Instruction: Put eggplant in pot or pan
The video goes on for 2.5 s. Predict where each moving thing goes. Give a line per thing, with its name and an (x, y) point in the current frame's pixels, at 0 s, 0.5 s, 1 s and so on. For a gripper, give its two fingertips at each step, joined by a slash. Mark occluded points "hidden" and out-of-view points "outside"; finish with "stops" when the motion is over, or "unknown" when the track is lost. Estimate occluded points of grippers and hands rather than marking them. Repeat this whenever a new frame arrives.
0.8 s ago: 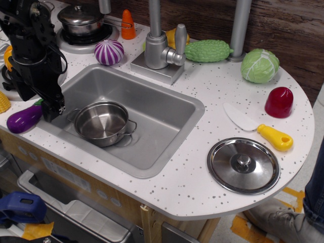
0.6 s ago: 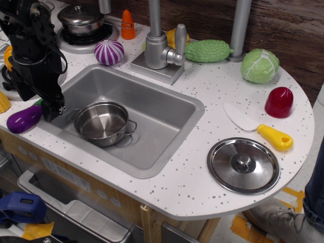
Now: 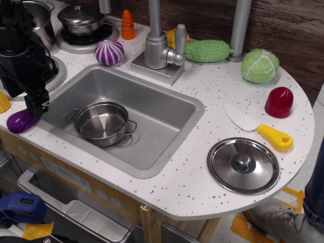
purple toy eggplant: (26, 117) (26, 117) (25, 118) (25, 118) (53, 102) (80, 86)
black robot gripper: (13, 96)/(34, 116) (14, 106)/(36, 124) (16, 112)/(36, 128) (18, 115)/(34, 128) (46, 99)/(61, 111) (73, 83)/(89, 95)

